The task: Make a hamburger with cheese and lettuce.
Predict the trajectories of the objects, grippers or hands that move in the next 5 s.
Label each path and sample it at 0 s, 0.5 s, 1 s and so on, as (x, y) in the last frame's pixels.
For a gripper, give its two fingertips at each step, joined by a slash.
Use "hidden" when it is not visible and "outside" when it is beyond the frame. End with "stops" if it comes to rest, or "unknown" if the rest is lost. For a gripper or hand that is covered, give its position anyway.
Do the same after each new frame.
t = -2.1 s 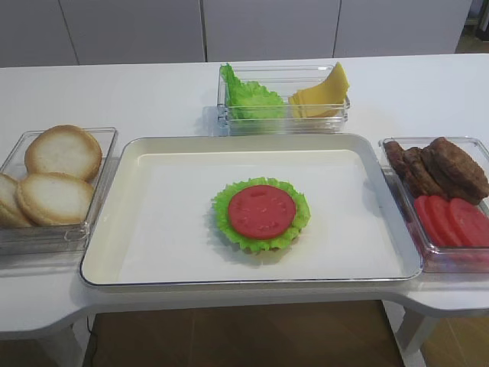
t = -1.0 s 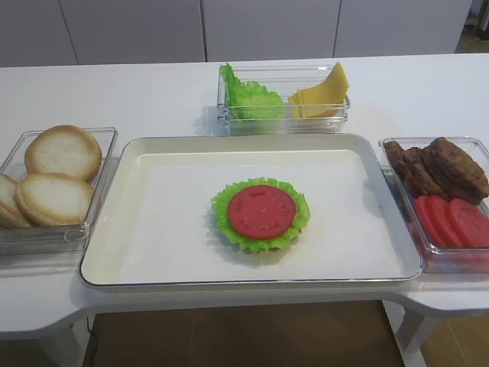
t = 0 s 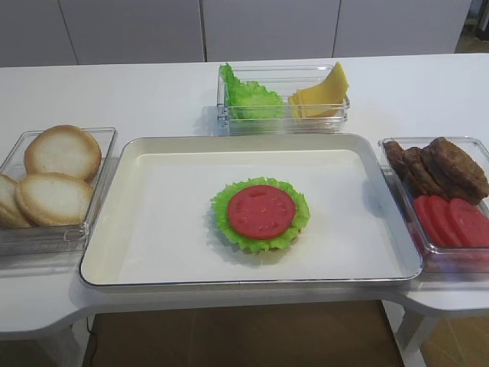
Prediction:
brown meat patty: (403, 169) (403, 169) (403, 169) (403, 169) (403, 169) (403, 169) (404, 168) (401, 156) (408, 122) (409, 81) (353, 100)
robot's right gripper: outside outside (384, 94)/(429, 83) (364, 148)/(396, 138) (371, 166)/(400, 155) (374, 173)/(396, 164) (384, 170)/(394, 166) (385, 156)/(393, 152) (390, 119)/(399, 116) (421, 60)/(431, 57) (335, 84)/(344, 79)

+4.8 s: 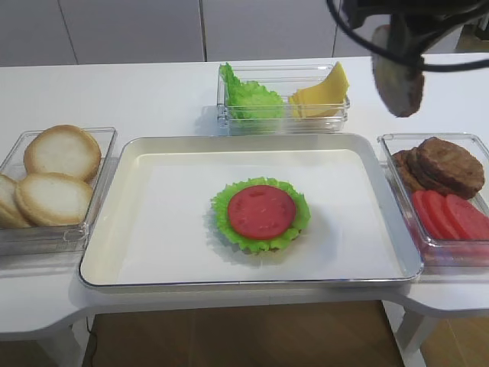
brown meat patty: (397, 71) (306, 131) (282, 153) (274, 168) (275, 178) (274, 188) (271, 196) (267, 206) (264, 213) stops
robot's right gripper: (389, 59)/(399, 56) (288, 123)/(296, 117) (267, 148)/(273, 141) (254, 168)/(259, 160) (252, 175)/(257, 168) (258, 185)/(263, 177) (254, 195)/(265, 176) (247, 211)/(265, 184) (245, 215)/(264, 186) (260, 219)/(288, 193) (375, 102)/(415, 92)

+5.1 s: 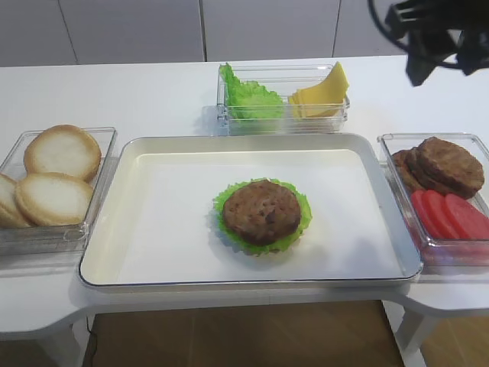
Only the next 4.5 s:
robot's right gripper: (411, 81)/(453, 73) outside outside outside stops

